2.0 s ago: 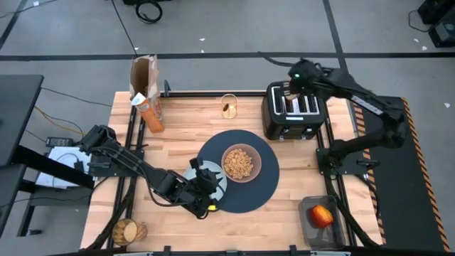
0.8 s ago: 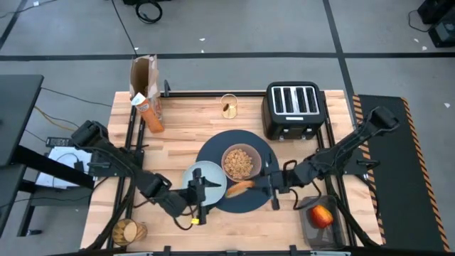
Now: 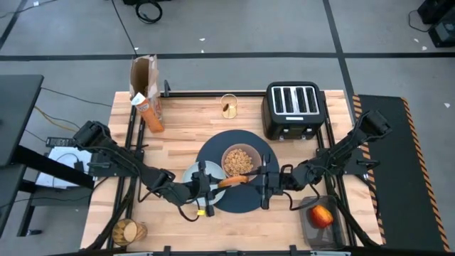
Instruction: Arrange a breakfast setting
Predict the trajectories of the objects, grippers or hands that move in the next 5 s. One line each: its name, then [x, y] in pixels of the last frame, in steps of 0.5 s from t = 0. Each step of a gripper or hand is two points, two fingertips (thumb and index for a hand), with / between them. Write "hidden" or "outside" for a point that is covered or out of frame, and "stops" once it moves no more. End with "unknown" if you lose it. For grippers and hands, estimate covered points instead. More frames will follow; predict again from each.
bagel half: [233, 181] [218, 182] [210, 178] [208, 177] [211, 179] [210, 176] [208, 173] [207, 172] [204, 179] stops
human hand: outside outside outside outside outside outside [28, 22]/[35, 25] [16, 18]/[23, 26] outside outside outside
robot's left gripper: [230, 183]/[231, 187] [216, 182]/[216, 185] [191, 176]/[193, 178] [204, 181]/[205, 183] [208, 181]/[210, 183] [207, 180]/[208, 181] [205, 174]/[206, 175] [204, 174]/[205, 175] [201, 180]/[202, 181] [199, 183]/[200, 184] [199, 182]/[200, 184]
robot's right gripper: [239, 180]/[239, 173] [251, 184]/[253, 168] [254, 186]/[256, 169] [253, 190]/[255, 173] [253, 190]/[255, 174] [254, 190]/[255, 174] [256, 195]/[257, 179] [254, 192]/[255, 176] stops

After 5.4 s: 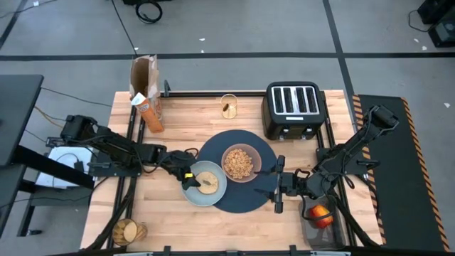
bagel half: [207, 183] [205, 184] [210, 185] [210, 185] [209, 185] [207, 181] [207, 184] [204, 179] [200, 172] [198, 171] [197, 171]
light blue plate: [204, 183] [204, 183] [204, 183] [204, 183] [204, 183] [202, 180] [201, 179] [200, 177] [198, 172] stops
robot's left gripper: [198, 181]/[200, 186] [192, 182]/[195, 187] [202, 184]/[201, 191] [209, 183]/[210, 187] [207, 185]/[207, 186] [202, 180]/[202, 181] [202, 180]/[202, 181] [209, 183]/[209, 184] [201, 174]/[202, 175] [197, 172]/[198, 173] [193, 169]/[194, 170]

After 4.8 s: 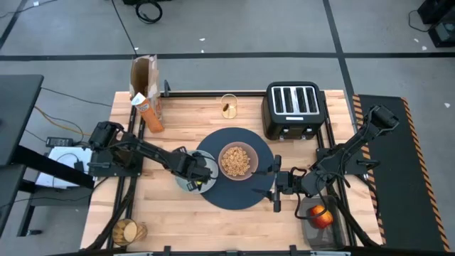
robot's left gripper: [190, 168]/[191, 169] [199, 170]/[199, 171] [200, 169]/[200, 170] [180, 191]/[182, 197] [136, 226]/[148, 238] [128, 235]/[141, 245] [132, 239]/[139, 244] [129, 237]/[137, 244] [131, 239]/[138, 246] [132, 240]/[135, 243] [138, 235]/[138, 236]
robot's right gripper: [251, 189]/[252, 174] [251, 189]/[252, 174] [250, 189]/[251, 173] [248, 184]/[250, 169] [246, 183]/[247, 167] [245, 181]/[247, 164] [247, 186]/[248, 170] [250, 191]/[250, 174] [250, 191]/[250, 174] [250, 192]/[249, 175] [242, 201]/[240, 184]

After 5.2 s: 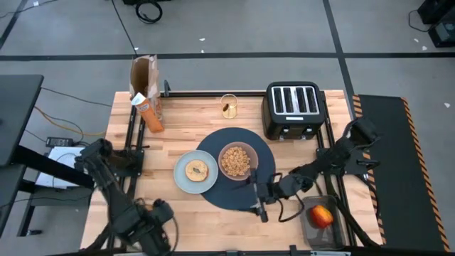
amber glass tumbler: hidden hidden hidden [181, 191] [193, 180] [211, 167] [227, 153] [235, 139] [243, 126] [245, 118] [246, 118]
robot's left gripper: [150, 230]/[151, 231] [167, 221]/[168, 221] [172, 218]/[172, 219] [185, 204]/[185, 204] [188, 200]/[189, 202] [173, 199]/[175, 208] [171, 190]/[173, 200] [188, 171]/[192, 180] [189, 175]/[193, 183] [189, 176]/[193, 185] [211, 157]/[214, 171]
robot's right gripper: [236, 210]/[232, 190] [205, 218]/[202, 196] [188, 221]/[183, 200] [182, 210]/[181, 189] [181, 205]/[180, 187] [180, 201]/[179, 182] [225, 154]/[232, 137] [242, 130]/[254, 120] [236, 125]/[248, 117] [231, 124]/[243, 116] [231, 123]/[242, 112]

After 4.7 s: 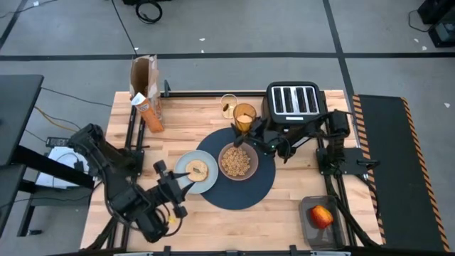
amber glass tumbler: [245, 117] [247, 119] [259, 123] [273, 127] [264, 125] [254, 123] [252, 122] [252, 121] [247, 120] [245, 120] [243, 119]
robot's left gripper: [191, 173]/[195, 182] [225, 141]/[226, 157] [241, 124]/[242, 141] [241, 128]/[243, 144] [247, 128]/[247, 146] [249, 127]/[249, 144] [247, 126]/[248, 142] [247, 123]/[248, 140] [249, 121]/[250, 141] [247, 123]/[248, 138] [247, 122]/[248, 137]
robot's right gripper: [231, 122]/[243, 113] [231, 127]/[240, 114] [240, 138]/[243, 121] [257, 139]/[256, 119] [240, 140]/[240, 121] [234, 133]/[235, 116] [238, 134]/[240, 115] [244, 131]/[247, 113] [239, 130]/[241, 113] stops

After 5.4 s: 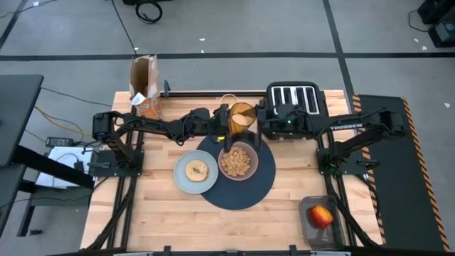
amber glass tumbler: [241, 119] [242, 120] [244, 121] [242, 120] [241, 121] [241, 122] [245, 120] [250, 117] [251, 122] [252, 127] [252, 128]
robot's left gripper: [247, 121]/[249, 138] [247, 121]/[249, 137] [249, 122]/[250, 139] [242, 121]/[245, 136] [240, 120]/[243, 135] [239, 120]/[242, 135] [240, 118]/[243, 135] [216, 132]/[218, 150] [204, 161]/[202, 180] [199, 169]/[199, 190] [201, 158]/[203, 178]
robot's right gripper: [235, 133]/[238, 115] [237, 135]/[239, 116] [242, 135]/[244, 114] [255, 133]/[256, 111] [243, 137]/[241, 122] [244, 134]/[244, 129] [246, 132]/[245, 132] [254, 123]/[254, 123] [257, 130]/[257, 130] [253, 131]/[253, 130] [252, 132]/[252, 132]

